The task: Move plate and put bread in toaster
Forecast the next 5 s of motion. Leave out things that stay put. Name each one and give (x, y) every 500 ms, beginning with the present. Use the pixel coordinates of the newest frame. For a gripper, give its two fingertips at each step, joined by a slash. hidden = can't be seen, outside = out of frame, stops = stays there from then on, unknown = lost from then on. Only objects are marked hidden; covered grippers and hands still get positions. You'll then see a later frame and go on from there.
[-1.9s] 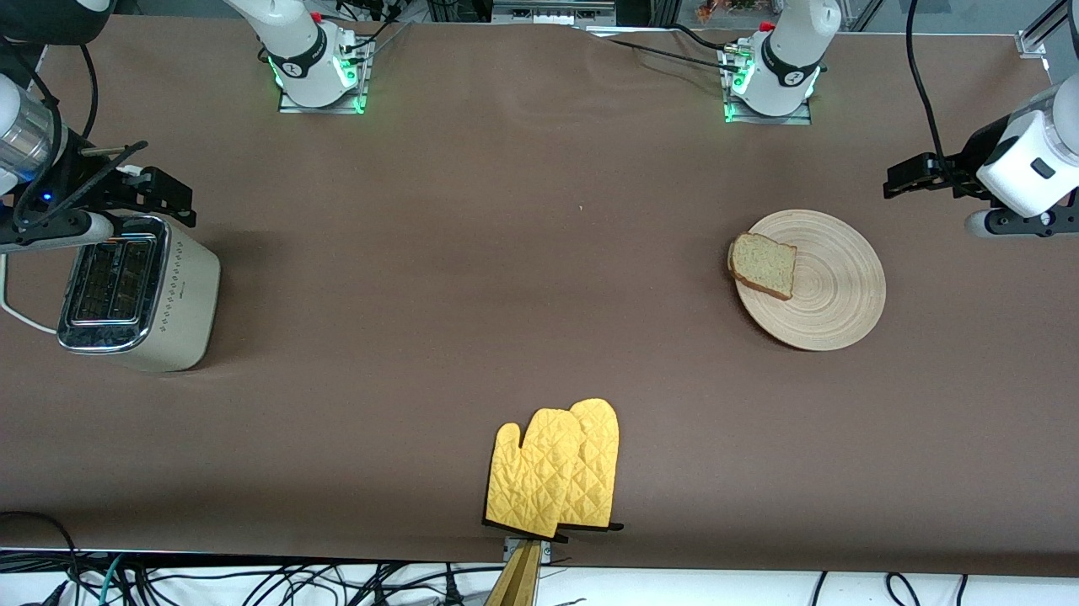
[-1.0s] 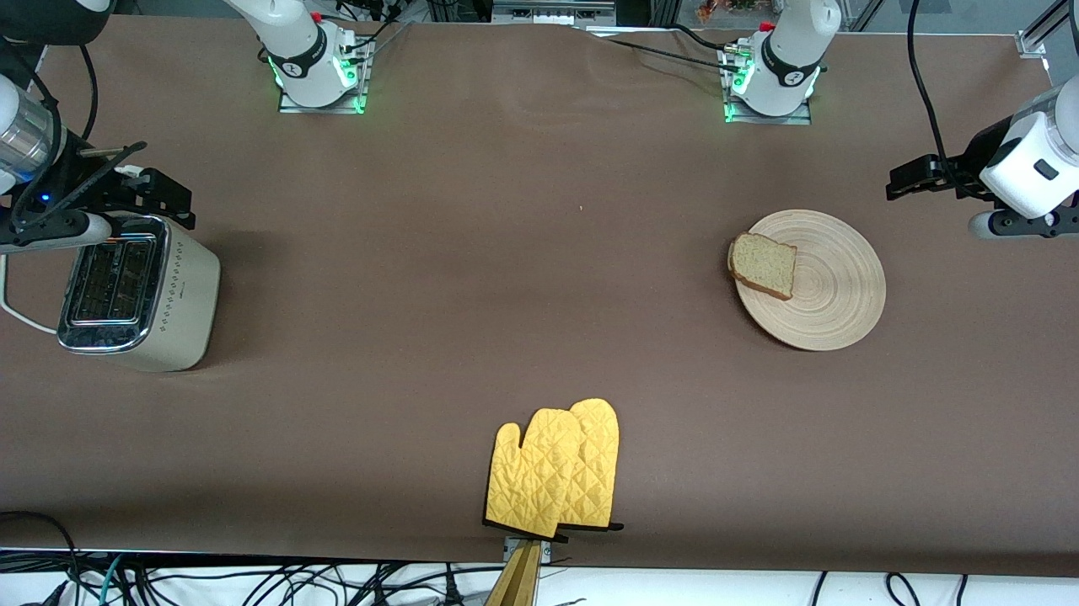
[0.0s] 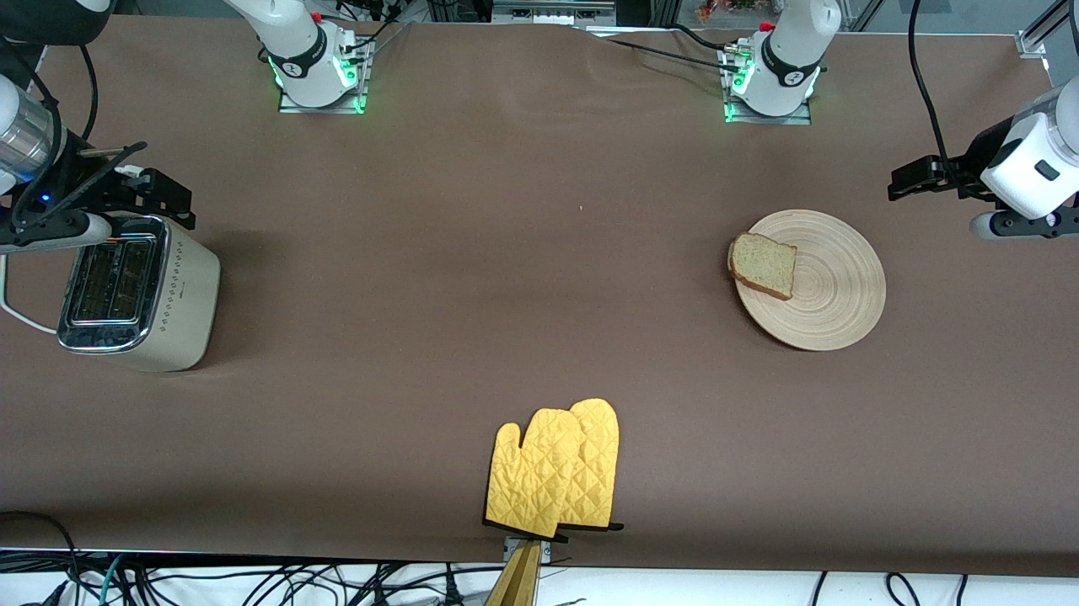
robot's left gripper: (893, 193)/(957, 190) (896, 194)/(960, 190) (896, 194)/(959, 191) (895, 196)/(958, 193) (904, 198)/(967, 195) (968, 235)/(1015, 245) (934, 264)/(961, 281) (907, 272)/(925, 287) (881, 265)/(891, 278) (863, 262)/(869, 273) (849, 262)/(851, 267)

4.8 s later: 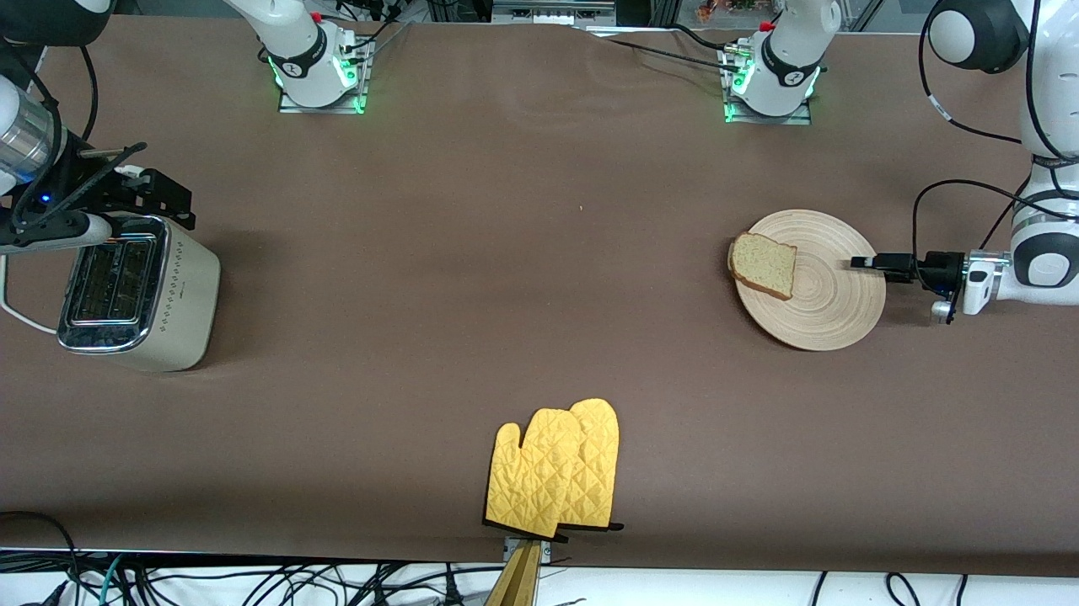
round wooden plate: (811, 279) (809, 281) (799, 286) (758, 296) (622, 308) (536, 298) (523, 297) stops
slice of bread: (762, 264) (760, 267) (750, 271) (710, 277) (578, 284) (496, 278) stops
robot's left gripper: (853, 262)/(857, 269) (849, 263)/(850, 264) (846, 275)/(846, 276) (811, 285)/(810, 286) (670, 300)/(671, 301) (578, 288)/(580, 290) (574, 287)/(582, 292) (637, 295)/(648, 303) (774, 291)/(797, 314) (893, 255)/(939, 288) (919, 163)/(981, 173)
robot's right gripper: (123, 230)/(189, 223) (123, 230)/(189, 223) (123, 230)/(189, 223) (123, 230)/(189, 223) (123, 230)/(190, 223) (123, 230)/(190, 223) (123, 230)/(190, 223) (140, 236)/(205, 227) (216, 237)/(273, 248) (341, 252)/(383, 270) (404, 255)/(439, 272)

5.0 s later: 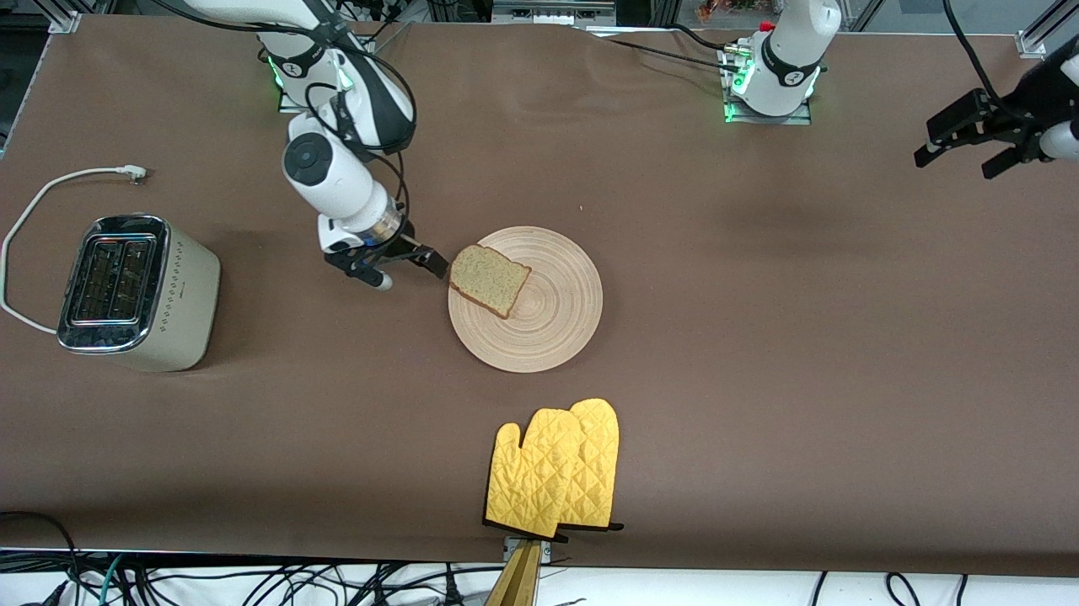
slice of bread: (489, 279) (489, 279) (489, 279) (450, 279) (408, 278) (357, 276) (180, 256) (85, 248) (95, 272) (115, 283) (121, 286)
robot's left gripper: (918, 162)/(981, 170) (889, 183)/(951, 176) stops
robot's right gripper: (406, 255)/(441, 272) (438, 252)/(466, 267) (449, 258)/(465, 266) (457, 262)/(460, 263) (441, 250)/(444, 250) (319, 260)/(322, 261) (126, 239)/(130, 240) (34, 237)/(39, 237) (48, 262)/(52, 263) (41, 271)/(71, 273) (94, 263)/(160, 268)

